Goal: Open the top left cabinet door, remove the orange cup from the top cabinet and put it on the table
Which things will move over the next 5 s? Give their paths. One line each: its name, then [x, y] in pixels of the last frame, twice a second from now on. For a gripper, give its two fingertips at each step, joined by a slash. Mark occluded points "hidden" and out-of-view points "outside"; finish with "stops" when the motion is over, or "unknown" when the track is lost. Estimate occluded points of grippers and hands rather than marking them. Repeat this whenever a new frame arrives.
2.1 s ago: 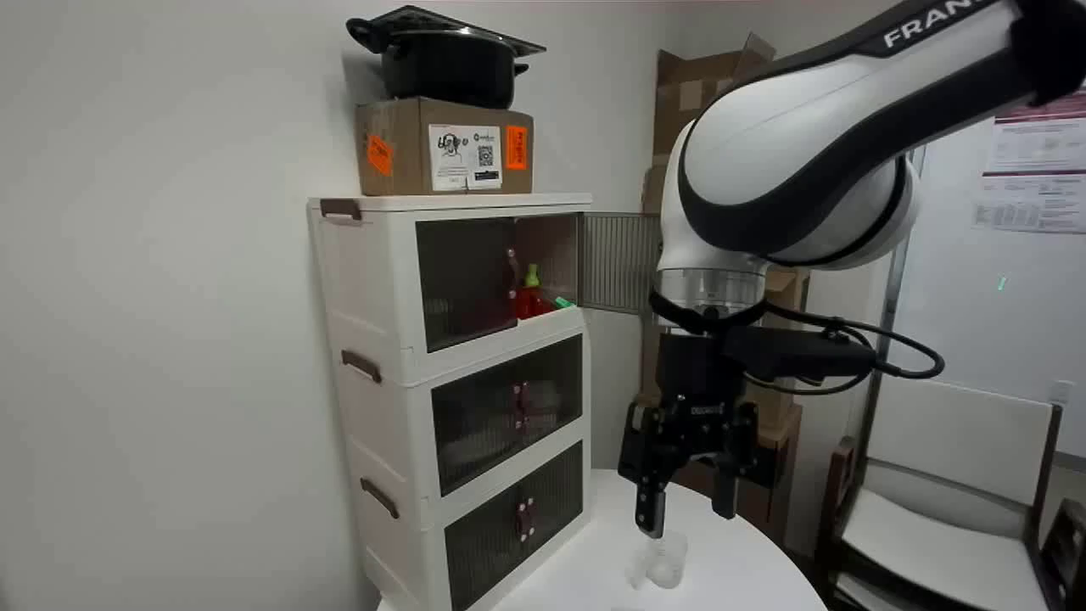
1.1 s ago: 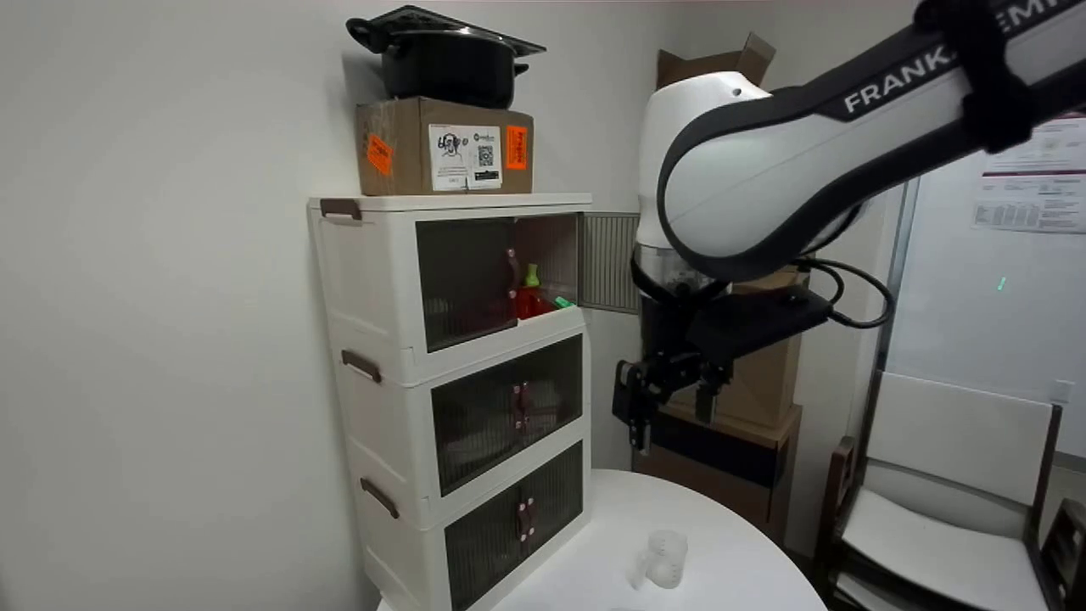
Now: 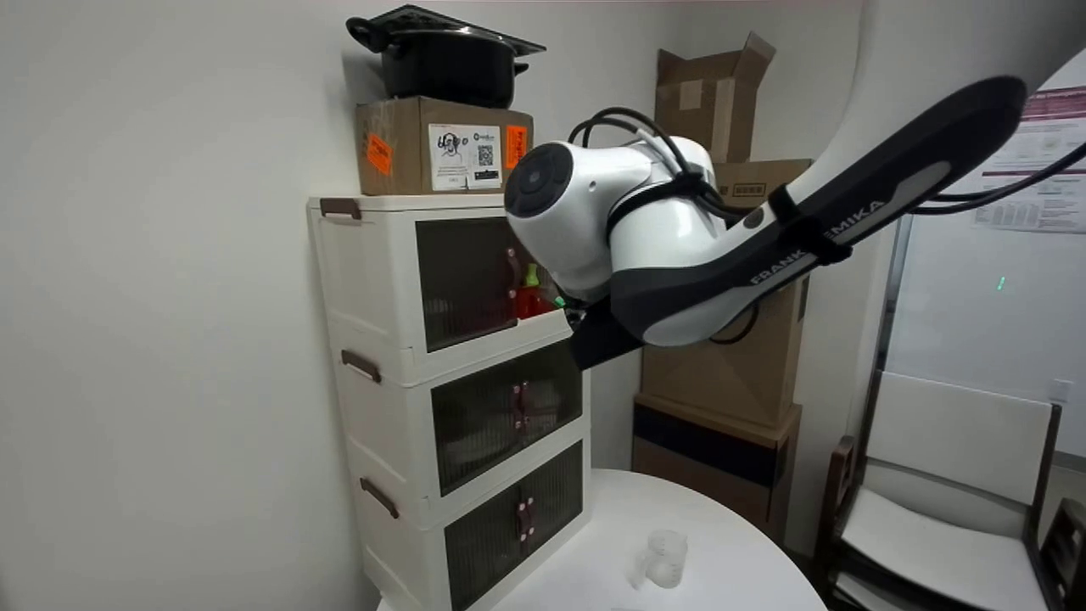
gripper: [655, 307]/[602, 329] [611, 284]/[561, 304] [581, 264]/[535, 282] [554, 261]/[507, 276] [550, 263]/[503, 276] [561, 264]/[515, 275] [563, 266]/[518, 277] [554, 269]/[508, 279] stops

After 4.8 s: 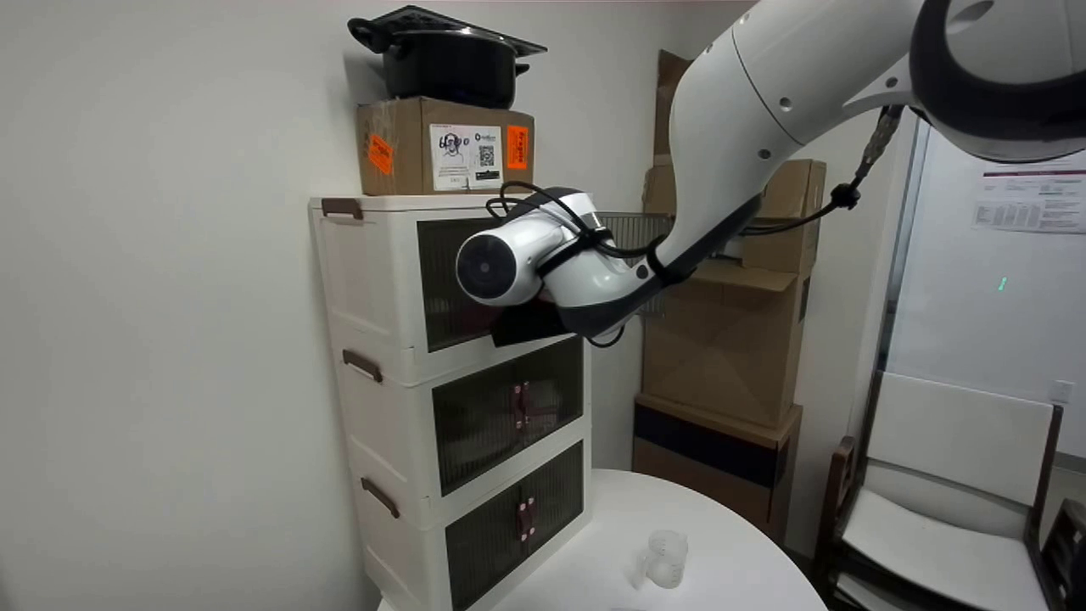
gripper: [555, 271]/[510, 280] [557, 272]/[511, 281] [561, 281]/[515, 290] [571, 289]/[524, 297] [585, 269]/[537, 275] [568, 272]/[518, 274] [565, 269]/[517, 274] [555, 268]/[509, 276] [554, 268]/[509, 277] [559, 274]/[513, 282] [571, 276]/[525, 285]

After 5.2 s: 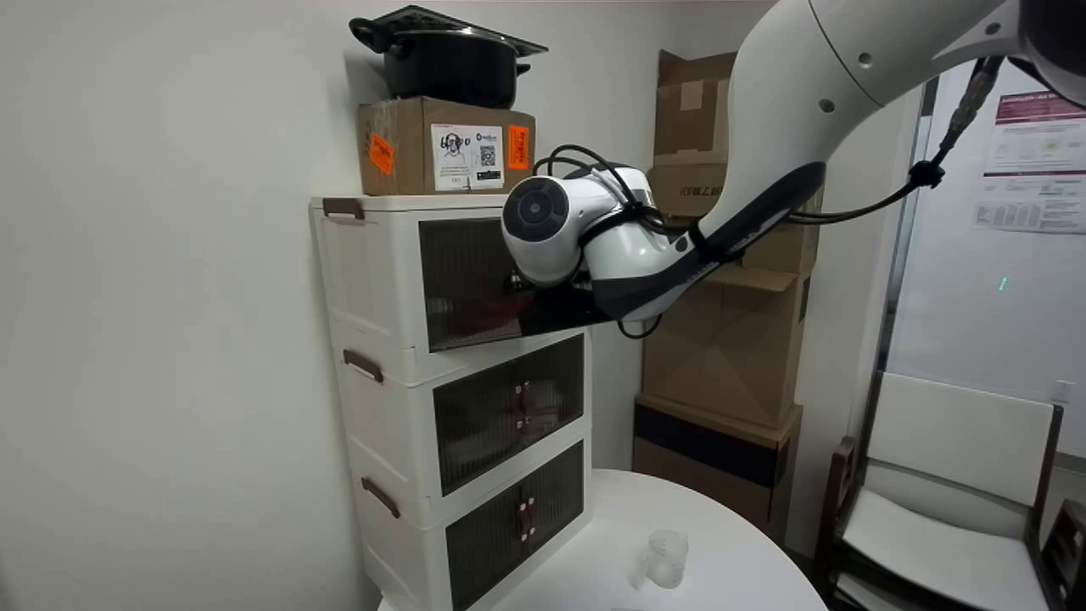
gripper: [578, 281]/[531, 290] [584, 284]/[535, 292] [584, 284]/[535, 293] [580, 280]/[530, 289] [558, 286]/[506, 295] [533, 294]/[477, 299] [578, 264]/[519, 280] [646, 165]/[596, 187] [637, 160]/[608, 179] [602, 205]/[582, 224] [554, 214]/[537, 235]

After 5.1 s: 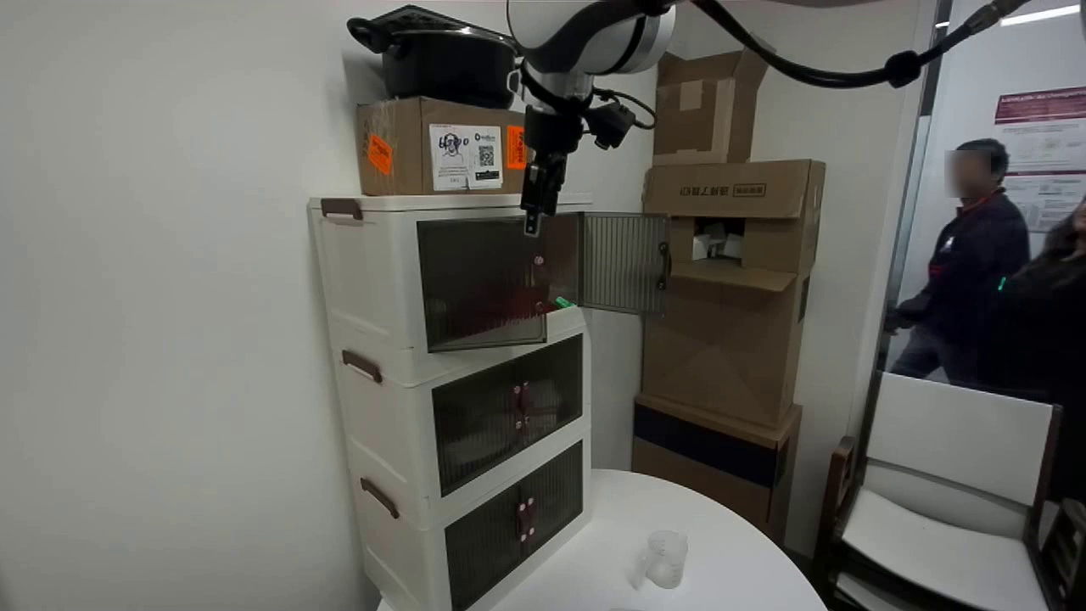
dark translucent cabinet door: [485, 282] [485, 282] [485, 283] [481, 287] [475, 291] [458, 299] stops
gripper: [549, 214]/[534, 235] [534, 219]/[521, 240] [505, 231]/[489, 250] [482, 228]/[448, 241] [472, 227]/[423, 234] [458, 235]/[403, 239] [457, 229]/[400, 231] [469, 155]/[408, 144] [558, 138]/[507, 121] [618, 206]/[576, 201] [599, 261]/[562, 267]

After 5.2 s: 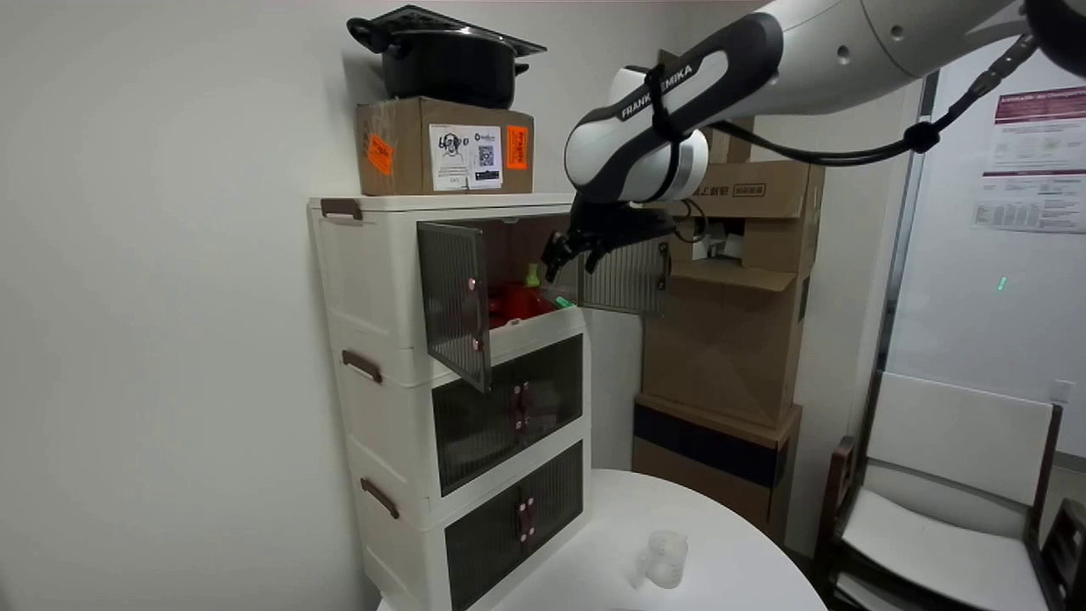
gripper: [588, 271]/[552, 281] [572, 282]/[538, 295] [569, 287]/[534, 298] [570, 290]/[535, 301] [568, 292]/[533, 302] [560, 287]/[525, 296] [553, 290]/[519, 299] [545, 298]/[521, 304] [535, 301]/[530, 303] [535, 301]/[529, 302] [532, 291]/[527, 292]

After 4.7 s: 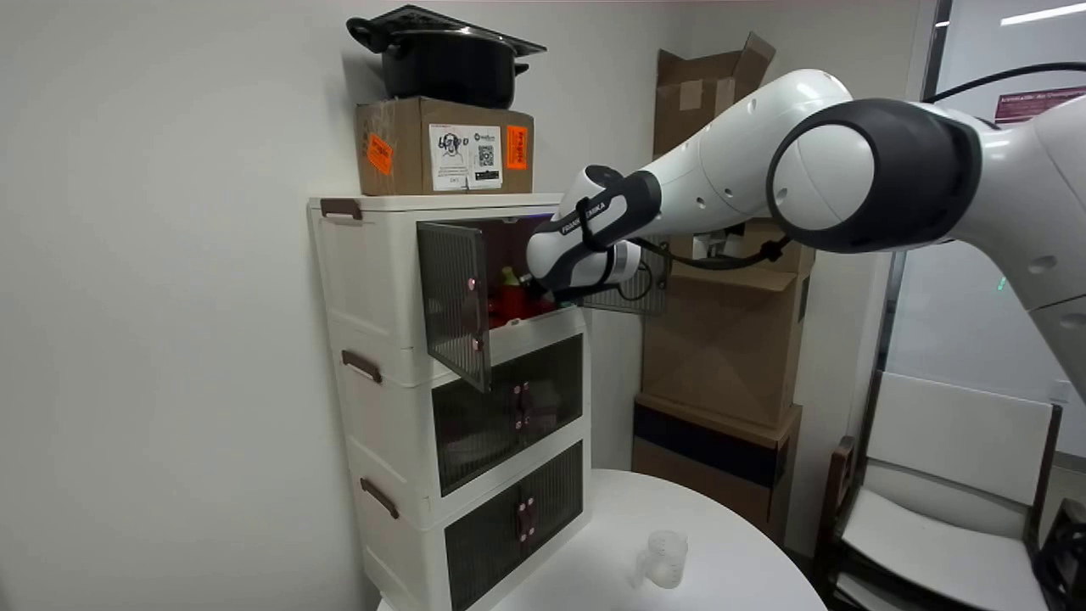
orange cup: [512, 304] [525, 296] [538, 289] [553, 285] [559, 301] [563, 317] [579, 362] [591, 394] [633, 457] [685, 541] [718, 589]
gripper: [534, 299]/[529, 300] [535, 289]/[530, 290] [558, 284]/[553, 285] [571, 275]/[565, 276] [574, 302]/[568, 303] [575, 312]/[568, 313] [594, 369]/[587, 369] [601, 400]/[594, 400] [640, 460]/[634, 461] [690, 540]/[683, 540] [722, 609]/[715, 609]

